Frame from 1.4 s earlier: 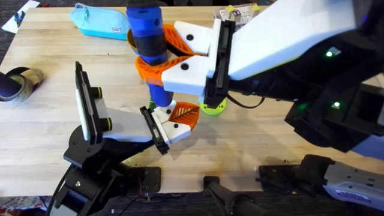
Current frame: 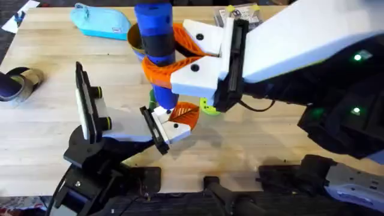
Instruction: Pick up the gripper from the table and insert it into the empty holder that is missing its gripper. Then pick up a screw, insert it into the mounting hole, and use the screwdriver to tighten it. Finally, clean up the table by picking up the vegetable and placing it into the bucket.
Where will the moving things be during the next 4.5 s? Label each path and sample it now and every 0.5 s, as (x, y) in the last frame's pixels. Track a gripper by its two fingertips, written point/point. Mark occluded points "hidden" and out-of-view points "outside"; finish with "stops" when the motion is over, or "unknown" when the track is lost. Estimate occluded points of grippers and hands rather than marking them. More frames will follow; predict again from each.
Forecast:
blue electric screwdriver: (160, 53) (159, 56) (157, 59) (156, 57) (154, 55) (154, 53) (163, 54) (190, 61) (216, 68) (232, 72)
right gripper: (143, 61)/(148, 44) (142, 65)/(148, 47) (142, 67)/(147, 49) (141, 66)/(146, 48) (139, 64)/(145, 46) (138, 61)/(143, 44) (148, 62)/(153, 46) (175, 66)/(179, 53) (202, 70)/(206, 60) (218, 72)/(222, 65)

